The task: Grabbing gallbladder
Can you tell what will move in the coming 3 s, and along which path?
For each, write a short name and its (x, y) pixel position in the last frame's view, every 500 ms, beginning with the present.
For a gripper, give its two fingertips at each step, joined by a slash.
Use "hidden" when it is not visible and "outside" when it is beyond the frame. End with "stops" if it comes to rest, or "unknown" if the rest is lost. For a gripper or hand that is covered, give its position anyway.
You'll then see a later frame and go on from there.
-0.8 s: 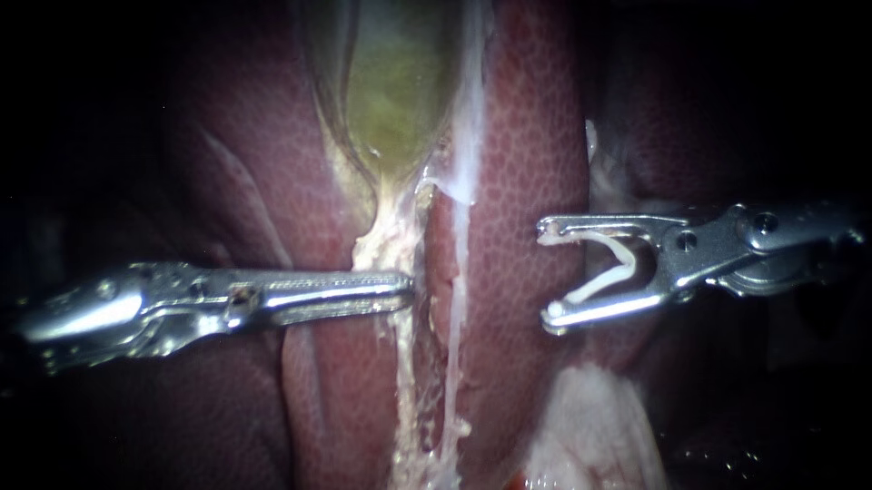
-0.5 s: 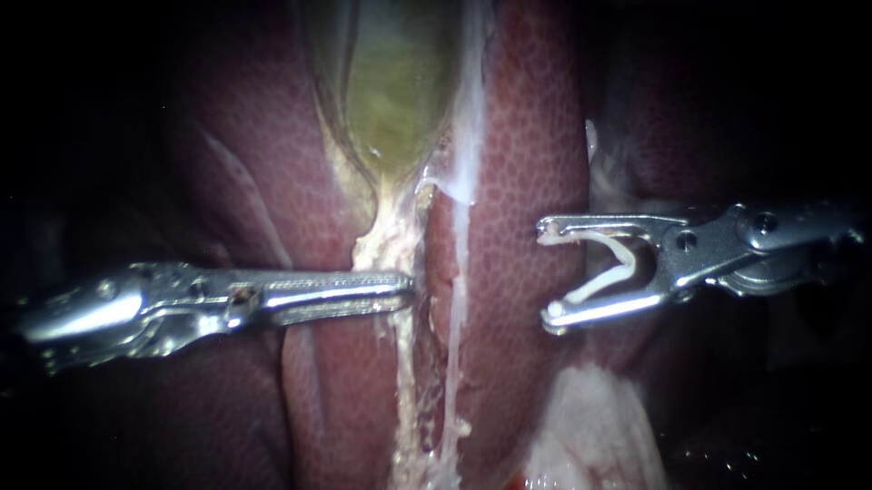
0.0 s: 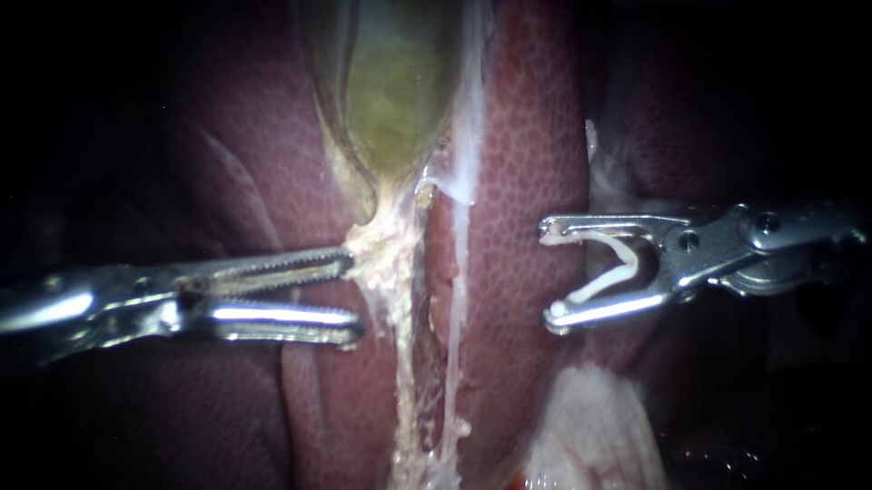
green gallbladder: (392, 98) (392, 98) (392, 98) (392, 98) (388, 97) (378, 93) (372, 90)
left gripper: (353, 259)/(362, 329) (364, 232)/(378, 304) (374, 215)/(392, 276) (383, 232)/(393, 250) (349, 227)/(358, 243) (300, 211)/(309, 225) (279, 203)/(287, 216)

